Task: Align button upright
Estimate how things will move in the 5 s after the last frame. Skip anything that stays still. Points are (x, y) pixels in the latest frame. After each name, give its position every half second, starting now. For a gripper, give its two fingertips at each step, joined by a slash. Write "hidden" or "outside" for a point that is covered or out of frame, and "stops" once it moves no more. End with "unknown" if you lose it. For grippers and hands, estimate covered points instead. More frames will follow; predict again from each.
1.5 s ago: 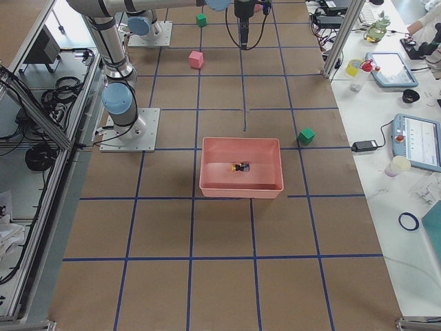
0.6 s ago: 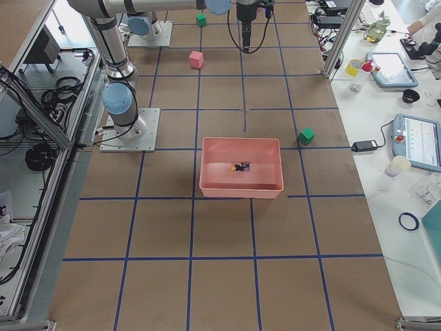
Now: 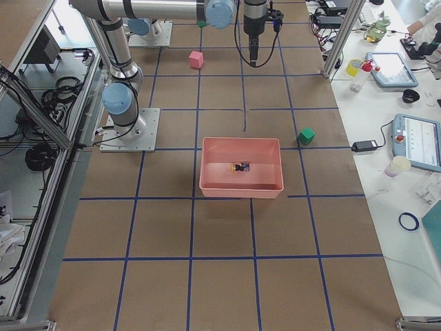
robot's right gripper: (253, 52)/(253, 66) (263, 77)/(265, 92) (261, 117)/(263, 134) (253, 140)/(255, 158) (249, 150)/(251, 167) (249, 154)/(252, 172) (249, 156)/(252, 174) (247, 158)/(250, 175) (245, 158)/(247, 176) stops

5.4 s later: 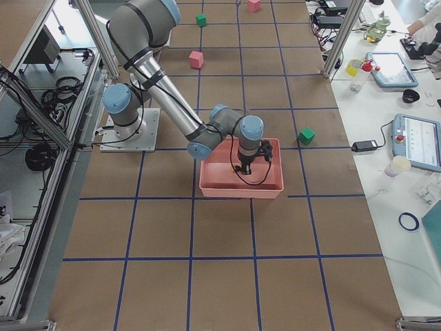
yellow-capped push button: (240, 169) (246, 157) (252, 144) (258, 132) (259, 90) (256, 74) (252, 61) (248, 63) (245, 65) (244, 67) (243, 68)
robot's right gripper: (243, 166)/(244, 174) (244, 167)/(245, 173) (248, 159)/(249, 166) (260, 133)/(262, 139) (264, 89)/(265, 94) (258, 66)/(259, 71) (254, 60)/(256, 65) (250, 63)/(251, 67) (246, 65)/(247, 69) (245, 68)/(245, 72) (243, 70)/(244, 74)

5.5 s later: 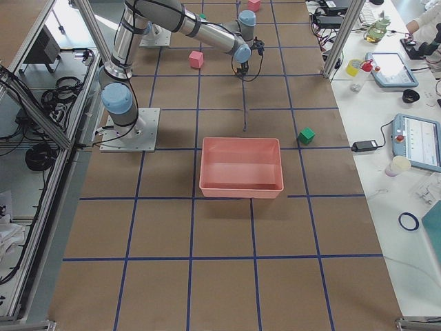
robot's left gripper: outside outside outside (239, 1)/(242, 9) (240, 19)/(243, 26) (236, 38)/(239, 46) (237, 54)/(240, 63) (239, 61)/(241, 70) (238, 65)/(239, 74) (238, 70)/(239, 74) (241, 68)/(242, 71)
robot's right gripper: (243, 71)/(243, 74) (242, 70)/(243, 75) (245, 58)/(247, 69) (250, 60)/(253, 72) (244, 56)/(246, 69) (238, 43)/(239, 57) (239, 43)/(241, 57) (243, 45)/(246, 58) stops

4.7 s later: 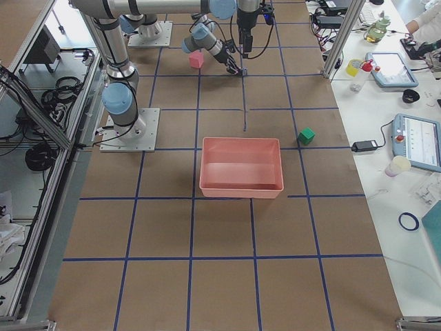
yellow-capped push button: (240, 71) (246, 64) (251, 60) (250, 62) (250, 63) (248, 64) (244, 67) stops
robot's left gripper: (238, 70)/(239, 74) (244, 66)/(245, 69) (247, 57)/(249, 61) (241, 59)/(245, 61) (244, 61)/(250, 62) (244, 66)/(250, 67) (240, 69)/(245, 70) (237, 67)/(247, 70) (238, 60)/(252, 64) (241, 41)/(255, 46) (235, 12)/(242, 20)

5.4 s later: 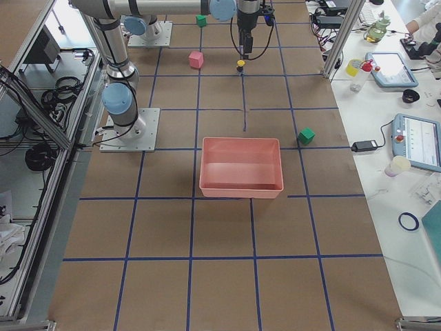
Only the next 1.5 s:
robot's left gripper: outside/(235, 1) outside stops

